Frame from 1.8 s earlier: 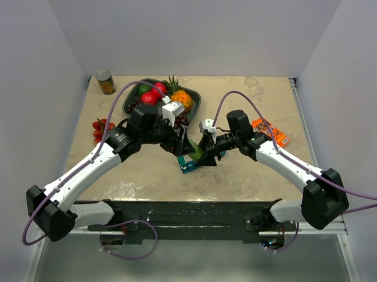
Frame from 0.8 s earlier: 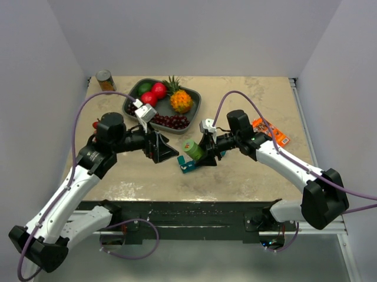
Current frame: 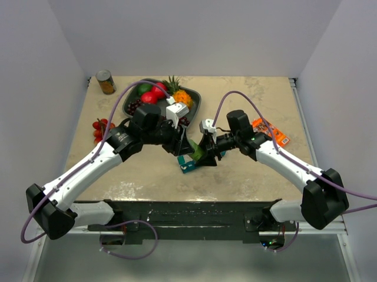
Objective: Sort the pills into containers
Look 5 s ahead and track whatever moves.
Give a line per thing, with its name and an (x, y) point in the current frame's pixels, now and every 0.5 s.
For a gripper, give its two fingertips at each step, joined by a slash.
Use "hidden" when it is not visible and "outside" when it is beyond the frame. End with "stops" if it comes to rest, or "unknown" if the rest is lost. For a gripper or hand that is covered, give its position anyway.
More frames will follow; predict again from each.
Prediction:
robot's left gripper: (187, 145)/(194, 150) (186, 150)/(186, 164) (178, 135)/(182, 158) (171, 135)/(182, 146) (177, 138)/(188, 148) (182, 139)/(195, 146) (185, 150)/(193, 155) (183, 152)/(188, 160) (173, 143)/(180, 165) (173, 144)/(185, 154) (178, 154)/(189, 156)

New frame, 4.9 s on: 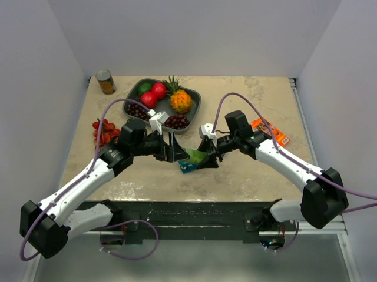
green pill bottle: (194, 156) (193, 157) (192, 159) (193, 158) (193, 158) (193, 158) (193, 156) (192, 156) (192, 157) (177, 157) hidden
robot's left gripper: (177, 153)/(189, 156) (184, 156)/(189, 160) (182, 147)/(185, 167) (172, 140)/(182, 157) (179, 152)/(188, 157) (183, 158)/(188, 162) (182, 150)/(184, 164) (184, 143)/(187, 166) (186, 149)/(189, 164) (174, 154)/(180, 161) (131, 150)/(143, 148)
robot's right gripper: (196, 166)/(194, 156) (197, 167)/(195, 156) (196, 168)/(194, 157) (196, 168)/(194, 157) (196, 168)/(194, 157) (197, 168)/(194, 157) (196, 166)/(193, 155) (196, 166)/(193, 155) (196, 166)/(193, 156) (197, 168)/(194, 148) (200, 151)/(204, 132)

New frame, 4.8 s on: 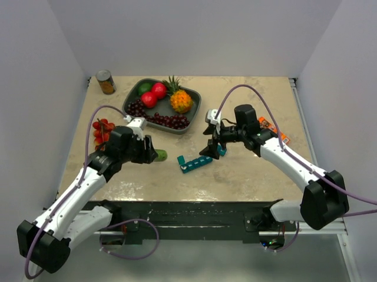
green pill bottle: (154, 155) hidden (118, 145) (118, 144) (118, 144) (116, 142) stops
robot's left gripper: (146, 153)/(157, 154) (114, 151)/(125, 147) (109, 147)/(122, 142) (108, 141)/(125, 134) (129, 116)/(146, 120) (157, 146)/(170, 150) (168, 152)/(171, 152) (179, 154)/(180, 154) (183, 161)/(184, 161) stops
robot's right gripper: (199, 153)/(203, 134) (200, 151)/(205, 131) (200, 151)/(204, 131) (205, 145)/(211, 126) (235, 111)/(257, 99) (217, 170)/(213, 149) (207, 169)/(200, 152) (204, 164)/(202, 155) stops

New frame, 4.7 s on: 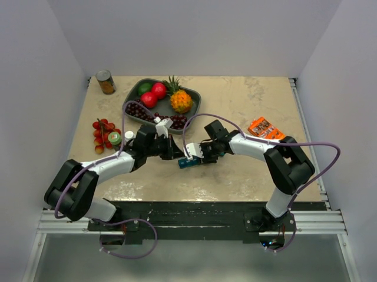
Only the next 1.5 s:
robot's left gripper: (184, 154)/(184, 154) (186, 163)/(186, 163) (174, 145)/(180, 145) (129, 112)/(151, 118)
robot's right gripper: (203, 162)/(201, 154) (203, 162)/(201, 154) (204, 167)/(200, 149) (233, 123)/(249, 105)

